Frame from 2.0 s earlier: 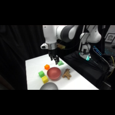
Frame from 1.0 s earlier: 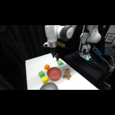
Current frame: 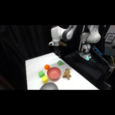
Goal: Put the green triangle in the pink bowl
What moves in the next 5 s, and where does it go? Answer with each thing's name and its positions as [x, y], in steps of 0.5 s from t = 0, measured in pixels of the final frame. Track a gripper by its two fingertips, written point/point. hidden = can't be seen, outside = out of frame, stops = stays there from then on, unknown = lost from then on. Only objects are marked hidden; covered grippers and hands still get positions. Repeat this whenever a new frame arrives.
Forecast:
green triangular block: [60, 63] [60, 63] [60, 63] [60, 63] [60, 63] [60, 63] [61, 63] [61, 63] [60, 63] [60, 62] [59, 60]
gripper: [56, 55]/[59, 58] [57, 55]/[60, 58] [58, 56]/[61, 59] [59, 58]/[61, 60] [59, 59]/[62, 61] [60, 60]/[62, 63] [60, 61]/[63, 64] [61, 62]/[62, 63] [61, 63]/[61, 63] [60, 61]/[61, 62] [60, 59]/[60, 60]

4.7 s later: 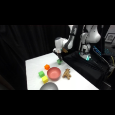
green triangular block: [59, 61] [59, 58] [59, 56] [58, 56] [57, 57] [54, 59] [52, 62] [51, 65] [51, 67] [52, 69] [53, 71]
gripper: [60, 60]/[61, 61] [60, 57]/[60, 58] [59, 55]/[60, 55] [58, 54]/[59, 55] [57, 55]/[58, 56] [55, 58]/[55, 59] [53, 61]/[54, 62] [52, 63]/[53, 64] [52, 66]/[53, 67] [52, 68]/[53, 69] [54, 69]/[54, 70]

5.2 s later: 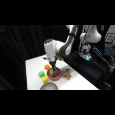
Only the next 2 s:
green triangular block: [53, 71] [54, 74] stops
gripper: [54, 70]/[54, 71] [54, 69]/[55, 72] [53, 68]/[56, 73] [53, 67]/[56, 72] [53, 63]/[55, 68]

